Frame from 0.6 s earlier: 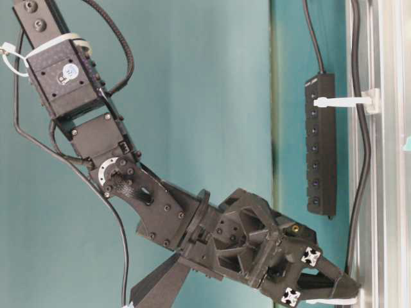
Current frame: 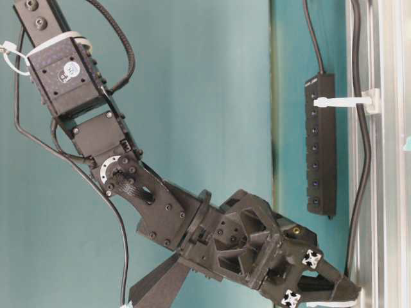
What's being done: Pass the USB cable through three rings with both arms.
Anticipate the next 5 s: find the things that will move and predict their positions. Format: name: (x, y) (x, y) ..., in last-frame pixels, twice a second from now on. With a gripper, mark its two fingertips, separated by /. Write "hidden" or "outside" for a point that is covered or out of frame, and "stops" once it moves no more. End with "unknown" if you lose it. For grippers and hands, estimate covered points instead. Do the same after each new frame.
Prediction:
black USB cable: (367, 154) (368, 154) (370, 154) (371, 155) (370, 155) (366, 154) (363, 156) (361, 158) (355, 161) stops
black gripper: (360, 294)/(360, 289) (358, 294)/(358, 289) (356, 293)/(356, 289) (354, 293)/(355, 289) (355, 293)/(356, 289) (358, 296)/(353, 289) (348, 270)/(345, 263) (333, 236)/(335, 230) (302, 206)/(305, 199) (249, 172)/(253, 165) (200, 127)/(210, 116)

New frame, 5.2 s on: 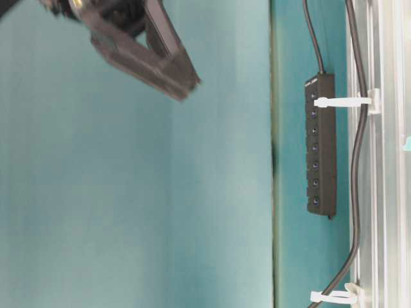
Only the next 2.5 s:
black gripper: (184, 98)/(200, 81) (167, 83)/(177, 64) (166, 81)/(176, 61) stops

